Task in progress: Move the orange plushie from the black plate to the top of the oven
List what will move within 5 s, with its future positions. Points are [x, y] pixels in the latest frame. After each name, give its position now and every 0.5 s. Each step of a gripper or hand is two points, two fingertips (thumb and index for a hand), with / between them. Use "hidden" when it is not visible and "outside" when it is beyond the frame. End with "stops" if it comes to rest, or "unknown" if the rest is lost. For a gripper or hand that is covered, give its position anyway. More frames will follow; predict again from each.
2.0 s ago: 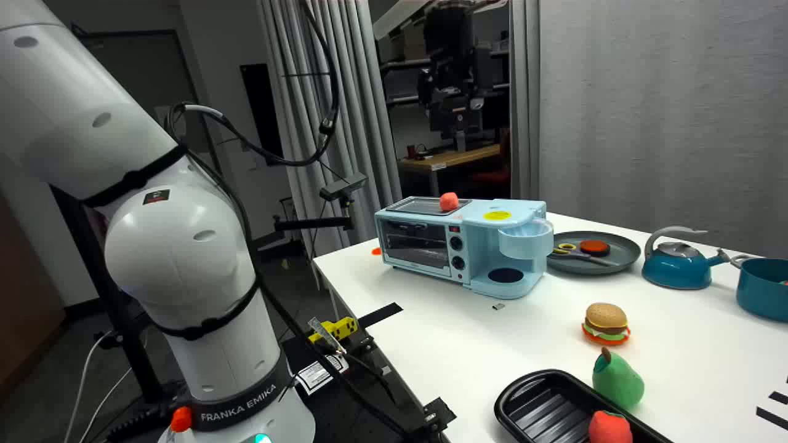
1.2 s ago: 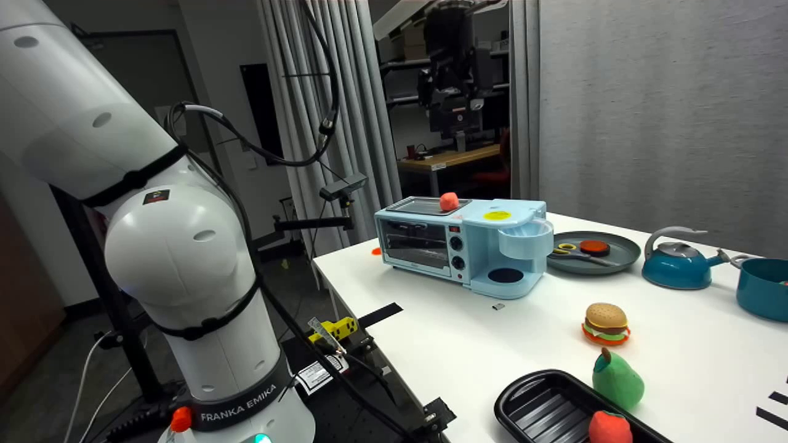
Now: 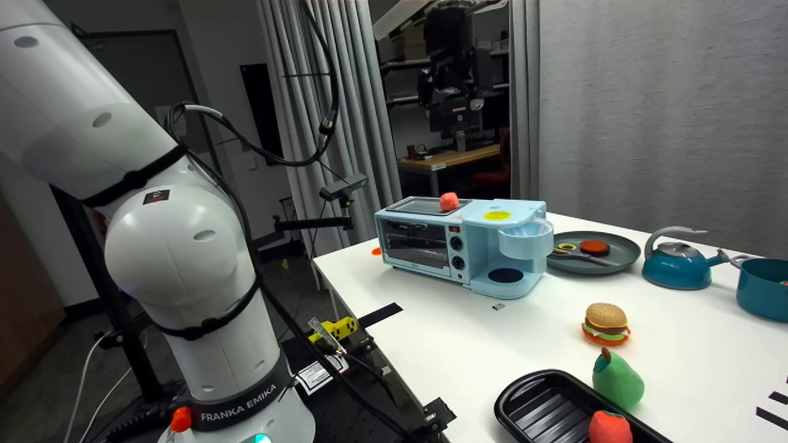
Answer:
human hand on the left: outside [10, 384]/[4, 396] [64, 365]/[57, 381] [48, 367]/[40, 383] [47, 364]/[39, 379] [41, 372]/[33, 387] [54, 380]/[46, 397] [57, 379]/[49, 396] [55, 370]/[48, 386] [52, 366]/[45, 382] [25, 373]/[18, 389]
human hand on the right: outside outside outside outside [0, 177]/[21, 175] [8, 190]/[40, 190] outside [0, 185]/[17, 183] [3, 199]/[31, 200] [14, 243]/[52, 244] [40, 262]/[73, 266]
gripper: [474, 125]/[440, 131] [474, 125]/[440, 131] [474, 125]/[440, 131] [474, 125]/[440, 131] [480, 136]/[445, 140] [499, 189]/[464, 183] [505, 243]/[472, 228] [505, 244]/[472, 229] [527, 280]/[492, 260] [557, 337]/[520, 306] [575, 397]/[536, 355]

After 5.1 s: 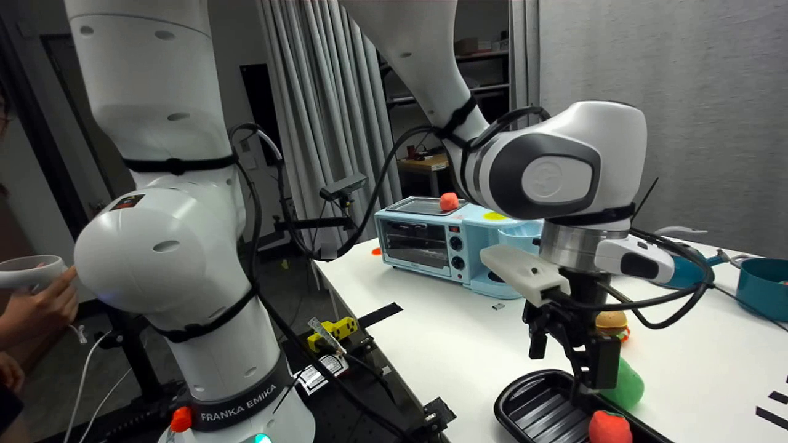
orange plushie: [609, 429] [609, 429] [615, 431] [619, 434] [623, 437] [626, 372] [629, 308] [612, 241] [582, 192] [545, 176] [514, 169]
human hand on the left: [21, 374]/[15, 390] [19, 380]/[11, 395] [25, 378]/[18, 393] [28, 378]/[21, 393] [30, 378]/[23, 394] [38, 374]/[33, 389] [47, 370]/[42, 385] [44, 370]/[43, 382] [44, 369]/[47, 379] outside outside
human hand on the right: [43, 265]/[76, 268] [63, 284]/[89, 289] [62, 282]/[93, 286] [52, 272]/[85, 275] [41, 260]/[75, 263] [33, 196]/[68, 197] [25, 133]/[60, 132] [37, 98]/[63, 94] [41, 81]/[64, 76] [38, 77]/[59, 71] [42, 86]/[63, 82]
gripper: [577, 403]/[537, 360] outside/[560, 403] outside/[590, 429] outside/[604, 434] outside [630, 425]/[620, 417] [638, 324]/[627, 320] [622, 245]/[613, 244] [593, 200]/[585, 200] [552, 181]/[545, 181] [521, 172]/[515, 172]

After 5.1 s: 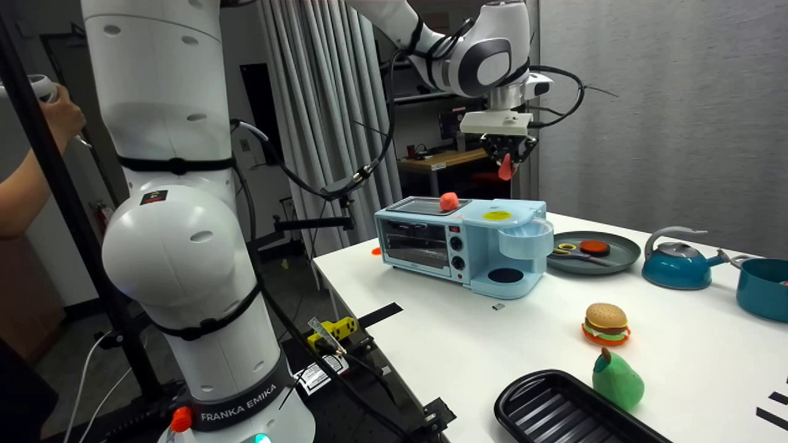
orange plushie: [506, 167] [483, 174] [464, 176] [445, 178] [428, 182] [418, 196] [415, 202] stops
human hand on the right: [43, 89]/[64, 86] [37, 89]/[58, 87] [34, 97]/[54, 96] [30, 103]/[48, 102] [27, 106]/[44, 105] [30, 109]/[49, 107] [29, 106]/[48, 103] [24, 99]/[43, 96] [21, 94]/[39, 91] [0, 106]/[12, 113] [2, 184]/[22, 195]
gripper: [513, 173]/[507, 172] [488, 181]/[482, 180] [470, 181]/[465, 180] [446, 186]/[441, 184] [431, 188]/[426, 187] [432, 193]/[416, 188] [440, 193]/[411, 184] [450, 191]/[420, 183] [473, 177]/[442, 171] [514, 162]/[477, 159] [538, 164]/[497, 160]

